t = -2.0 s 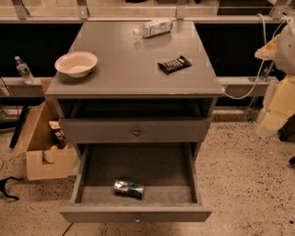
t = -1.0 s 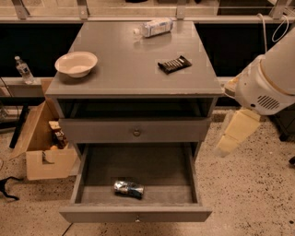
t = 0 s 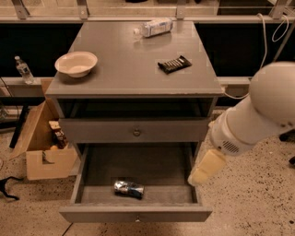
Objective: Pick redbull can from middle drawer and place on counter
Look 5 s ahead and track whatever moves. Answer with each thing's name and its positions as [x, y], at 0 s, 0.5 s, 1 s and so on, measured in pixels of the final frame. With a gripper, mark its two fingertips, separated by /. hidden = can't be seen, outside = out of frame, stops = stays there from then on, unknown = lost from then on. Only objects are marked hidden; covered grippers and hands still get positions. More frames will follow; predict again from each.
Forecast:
gripper with yellow fingers: [192, 183]/[209, 125] [179, 194]/[198, 142] [177, 189]/[197, 138] [168, 195]/[185, 147] [160, 197]/[177, 151] [152, 198]/[170, 152] [146, 197]/[164, 154] [142, 194]/[159, 155] [137, 194]/[152, 157] [131, 194]/[145, 159] [125, 195]/[138, 161]

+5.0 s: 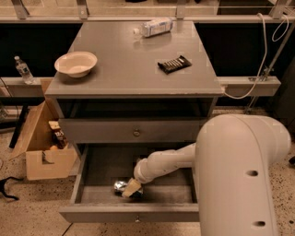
silver and blue Red Bull can: [129, 189] [129, 184] [132, 177] [135, 170] [134, 163] [136, 157] [137, 153] [143, 145] [147, 136] [150, 120] [153, 91]
gripper with yellow fingers: [125, 195]/[138, 161] [125, 190]/[132, 170] [127, 183]/[133, 168] [129, 177]/[135, 161] [129, 171]/[133, 153] [130, 165]/[134, 148] [131, 162]/[135, 144] [138, 155]/[140, 135] [142, 146]/[144, 125] [145, 130]/[147, 109] [146, 102]/[149, 79]

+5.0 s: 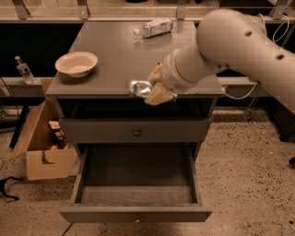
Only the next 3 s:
silver and blue Red Bull can: [153, 91] [152, 76] [149, 69] [145, 66] [140, 63] [140, 61] [142, 56]
gripper with yellow fingers: [146, 102]/[149, 79] [146, 87]/[150, 65] [143, 79]/[148, 59] [139, 75]/[144, 57] [135, 71]/[140, 54] [133, 67]/[139, 51] [129, 66]/[140, 38]

